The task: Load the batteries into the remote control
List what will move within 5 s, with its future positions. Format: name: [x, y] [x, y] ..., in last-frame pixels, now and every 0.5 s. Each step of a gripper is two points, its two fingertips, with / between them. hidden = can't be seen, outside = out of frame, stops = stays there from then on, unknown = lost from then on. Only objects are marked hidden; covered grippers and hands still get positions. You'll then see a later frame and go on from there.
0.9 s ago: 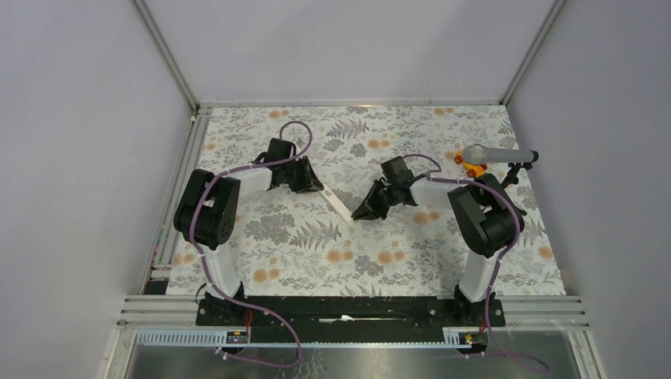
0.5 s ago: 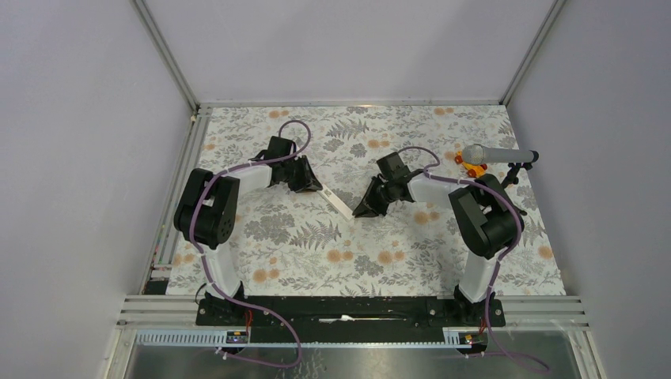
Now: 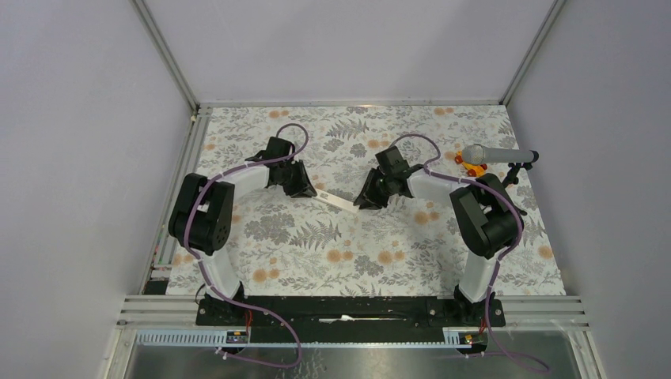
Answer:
robot's left gripper: [313, 196]/[316, 195] [303, 208]/[311, 205] [297, 202]/[312, 198] [297, 197]/[319, 189] [306, 202]/[320, 196] [308, 204]/[319, 198] stops
robot's right gripper: [355, 204]/[360, 207] [354, 197]/[360, 199] [352, 190]/[362, 193] [352, 192]/[365, 193] [352, 199]/[363, 201] [351, 204]/[359, 206] [351, 200]/[359, 202] [352, 196]/[359, 196] stops

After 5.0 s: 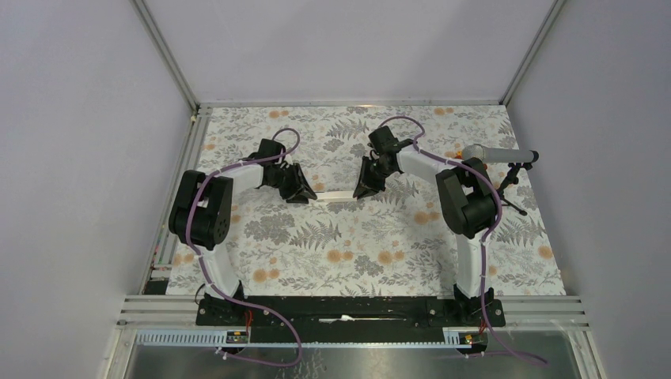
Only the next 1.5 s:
robot's left gripper: [312, 201]/[317, 198] [310, 196]/[315, 193] [291, 171]/[305, 164] [252, 158]/[280, 148]
robot's right gripper: [353, 197]/[355, 198] [352, 190]/[357, 192] [351, 179]/[364, 180] [348, 157]/[368, 155]

